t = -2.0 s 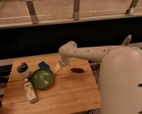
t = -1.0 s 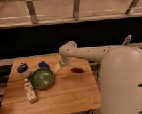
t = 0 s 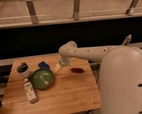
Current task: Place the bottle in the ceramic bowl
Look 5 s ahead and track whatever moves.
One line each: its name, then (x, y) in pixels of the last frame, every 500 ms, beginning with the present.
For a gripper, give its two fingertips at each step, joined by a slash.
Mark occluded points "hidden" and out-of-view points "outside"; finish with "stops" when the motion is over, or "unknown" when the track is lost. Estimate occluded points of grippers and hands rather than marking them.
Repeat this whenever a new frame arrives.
white labeled bottle: (30, 91) (30, 91) (30, 91) (30, 91) (30, 91) (30, 91) (30, 91) (30, 91) (30, 91) (29, 91) (23, 94)
robot's right gripper: (56, 72)/(68, 65) (54, 70)/(66, 64) (41, 73)/(54, 66) (42, 73)/(55, 65) (37, 79)/(50, 69) (30, 90)/(46, 80) (28, 99)/(46, 90) (21, 100)/(39, 89) (16, 103)/(33, 91) (16, 104)/(32, 92) (19, 102)/(34, 91)

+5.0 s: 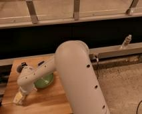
white labeled bottle: (23, 94) (23, 94) (23, 94) (22, 93) (23, 93) (23, 91) (24, 91) (30, 86) (40, 76) (41, 76) (41, 76)
robot's right gripper: (19, 102)/(34, 91) (18, 100)/(34, 89) (16, 98)/(32, 87) (13, 99)/(29, 88) (11, 100)/(27, 89) (20, 97)/(26, 92) (23, 95)/(24, 94) (30, 89)/(31, 88) (40, 77)/(41, 76) (40, 77)/(42, 75) (35, 79)/(46, 73)

